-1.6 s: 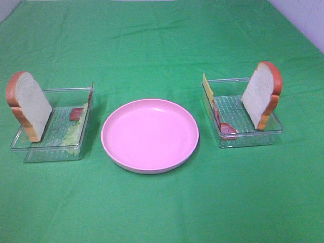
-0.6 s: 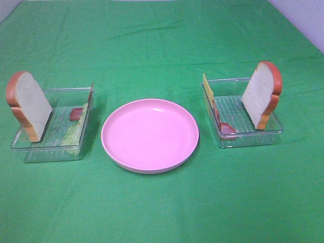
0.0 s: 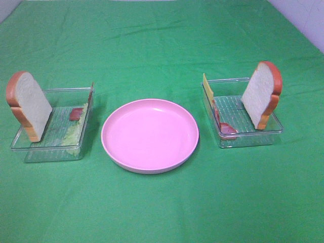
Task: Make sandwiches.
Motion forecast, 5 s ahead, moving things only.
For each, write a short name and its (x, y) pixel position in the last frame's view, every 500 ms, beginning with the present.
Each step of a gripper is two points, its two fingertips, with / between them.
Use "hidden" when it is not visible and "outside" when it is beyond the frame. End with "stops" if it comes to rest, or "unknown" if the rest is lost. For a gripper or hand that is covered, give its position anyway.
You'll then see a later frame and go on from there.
white bread slice: (29, 106) (29, 106) (29, 106) (29, 106) (29, 106) (29, 106) (29, 107) (28, 107) (27, 92) (24, 64) (63, 34)
left gripper: outside outside outside outside outside (8, 93)/(26, 95) (8, 94)/(26, 95) (7, 94)/(27, 94) (5, 80)/(24, 78) (1, 54)/(18, 49) (34, 22)/(50, 13)

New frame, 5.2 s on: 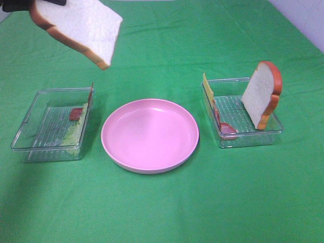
white bread slice: (79, 28) (121, 77) (149, 111) (154, 118) (157, 120) (161, 121) (159, 127) (157, 125) (150, 131) (148, 134) (148, 134)
left gripper: (50, 15)/(65, 5) (97, 66)/(112, 59) (128, 102)/(143, 97) (132, 109)/(148, 104) (136, 110)/(151, 106) (140, 111)/(156, 107) (137, 115)/(161, 106) (135, 103)/(162, 93) (109, 83)/(140, 77) (79, 77)/(114, 77) (55, 91)/(92, 92)

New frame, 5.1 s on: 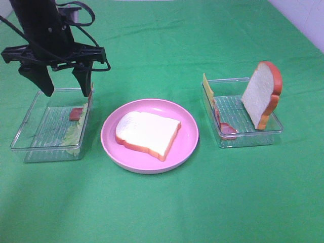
green lettuce leaf: (75, 131) (75, 131) (75, 131) (75, 131) (77, 123) (121, 95) (166, 119) (156, 126) (148, 126) (146, 127) (145, 128)
left gripper: (49, 96)/(87, 97) (56, 122)/(92, 123) (66, 122)/(90, 123) (76, 120)/(83, 121) (76, 114)/(81, 115) (111, 85)/(115, 84) (157, 111)/(162, 110) (141, 120)/(146, 119) (127, 120)/(136, 121) (121, 98)/(147, 100) (97, 66)/(134, 66)

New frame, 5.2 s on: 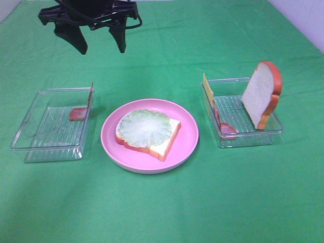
straight bacon strip: (84, 106) (84, 106) (84, 106) (84, 106) (105, 88) (127, 69) (182, 84) (146, 114) (138, 119) (132, 122) (131, 123)
left gripper: (84, 54)/(123, 53) (54, 79)/(92, 78) (64, 99)/(96, 98) (78, 96)/(90, 96) (95, 75)/(103, 74) (113, 54)/(118, 52) (171, 69)/(176, 67) (138, 103)/(142, 102) (125, 99)/(140, 101) (112, 92)/(141, 97) outside

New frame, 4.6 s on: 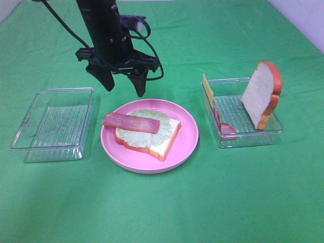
left gripper: (110, 91)/(141, 97) outside (0, 11)/(45, 20) outside outside outside outside outside outside outside outside

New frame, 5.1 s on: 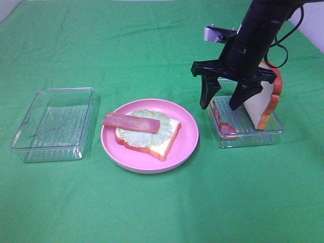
wavy bacon strip: (223, 123) (223, 123) (224, 123) (224, 121) (214, 91) (166, 94) (124, 111) (118, 126) (138, 129) (140, 133) (142, 135)
right gripper: (204, 109)/(233, 109) (207, 109)/(224, 110) (214, 112)/(220, 112) (217, 108)/(220, 108) (215, 73)/(218, 74) (167, 72)/(171, 74) (123, 88)/(127, 90) (125, 109)/(129, 111) (158, 114)/(165, 114) (166, 100)/(188, 97) (183, 79)/(213, 74)

